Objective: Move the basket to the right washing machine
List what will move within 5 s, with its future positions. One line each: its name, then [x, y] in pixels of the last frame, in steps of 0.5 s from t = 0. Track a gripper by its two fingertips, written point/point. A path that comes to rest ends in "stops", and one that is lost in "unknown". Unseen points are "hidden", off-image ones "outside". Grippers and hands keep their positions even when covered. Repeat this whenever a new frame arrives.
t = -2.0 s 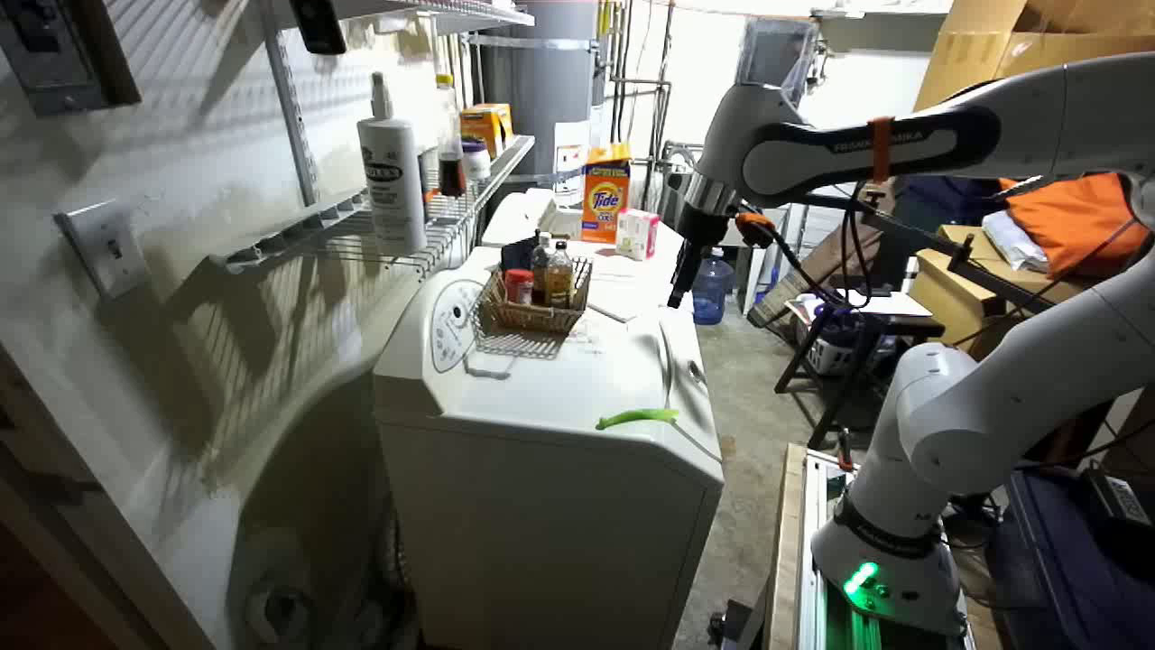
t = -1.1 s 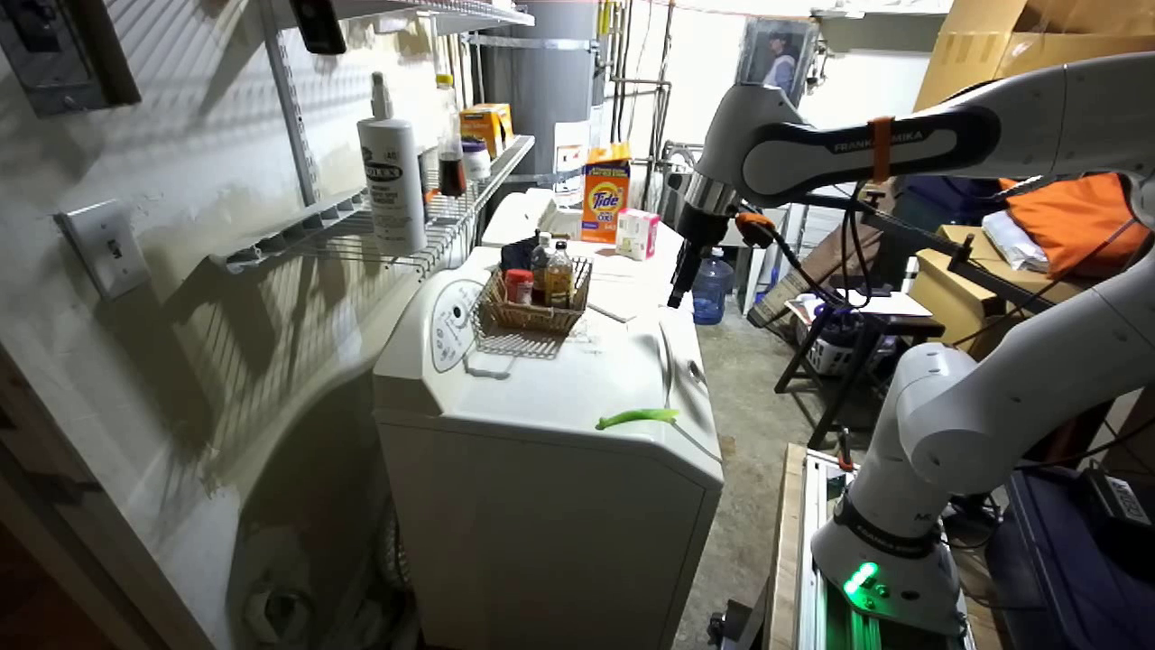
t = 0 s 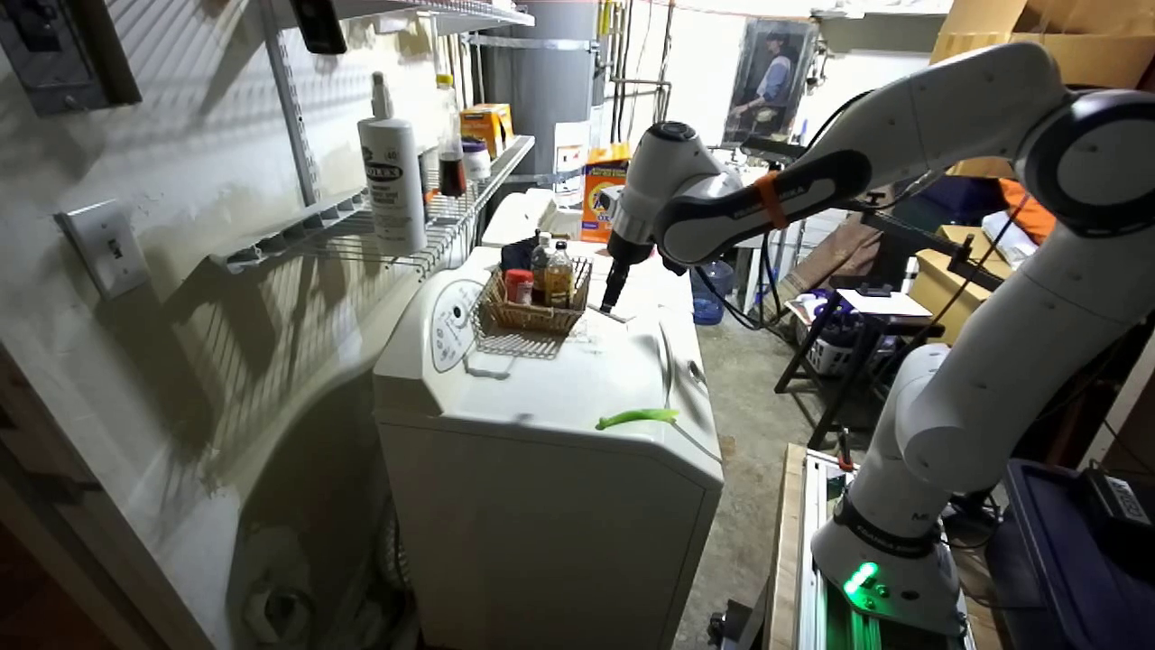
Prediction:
gripper: [614, 280]/[605, 309] [587, 279]/[577, 308] [584, 279]/[575, 309] [577, 292]/[570, 323] [568, 299]/[563, 330] [562, 307]/[558, 329] [561, 313]/[557, 328] [559, 315]/[557, 321] [560, 321]/[560, 323] [561, 319]/[560, 321] [567, 313]/[567, 316]

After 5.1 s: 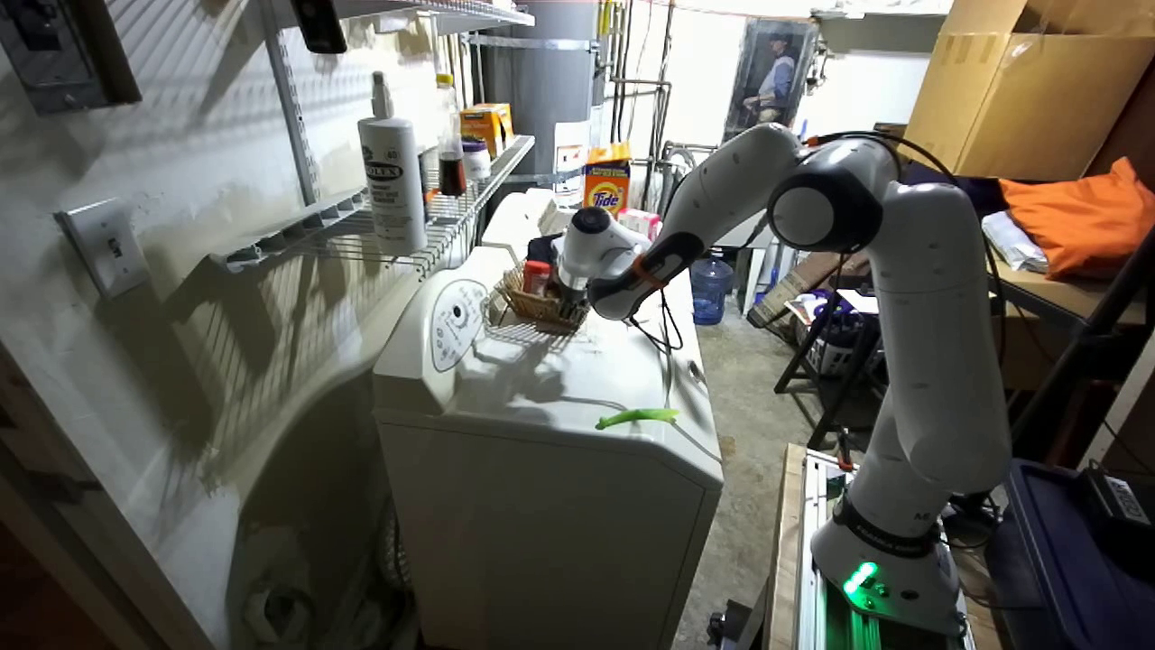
wicker basket with bottles: [550, 289] [554, 284] [555, 281] [554, 278] [554, 271] [555, 263] [555, 258] [555, 254] [562, 250] stops
gripper: [568, 313]/[567, 315] [572, 309]/[571, 311] [573, 306]/[571, 309] [574, 303]/[573, 306] [574, 293]/[573, 295] [576, 283]/[575, 286] [580, 271]/[579, 273] [577, 269]/[577, 271] stops

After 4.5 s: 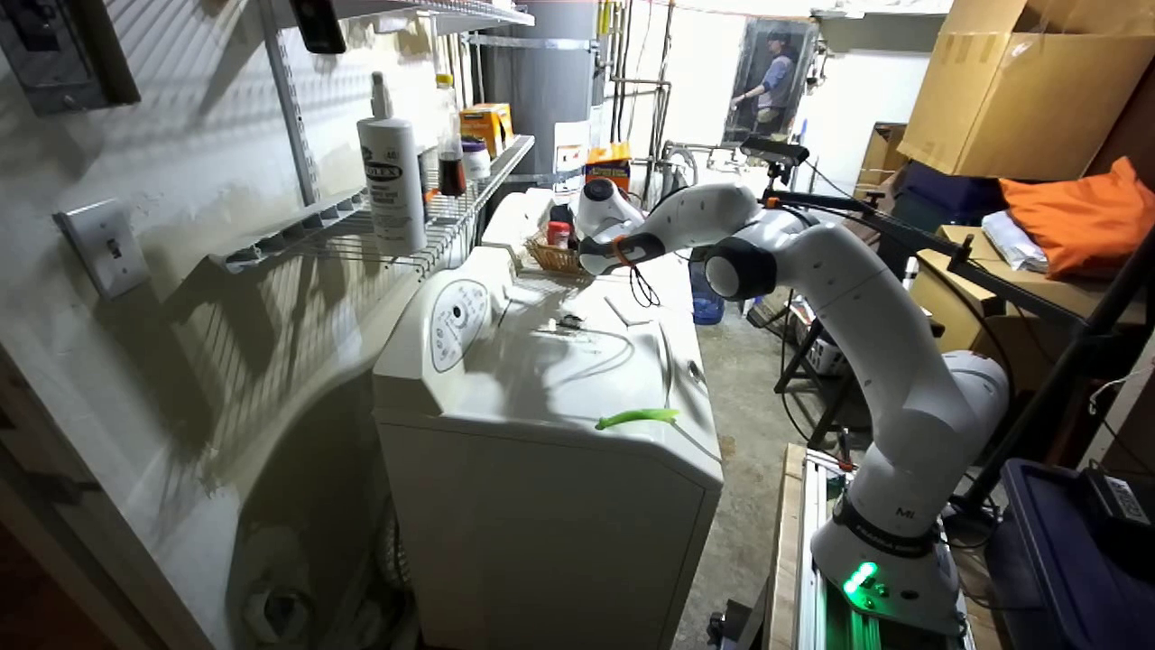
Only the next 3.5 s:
gripper: [587, 261]/[586, 263] [583, 262]/[583, 265] [577, 235]/[571, 250] [579, 216]/[568, 243] [582, 223]/[574, 249] [582, 233]/[576, 256] [596, 234]/[587, 251] [603, 254]/[588, 262]

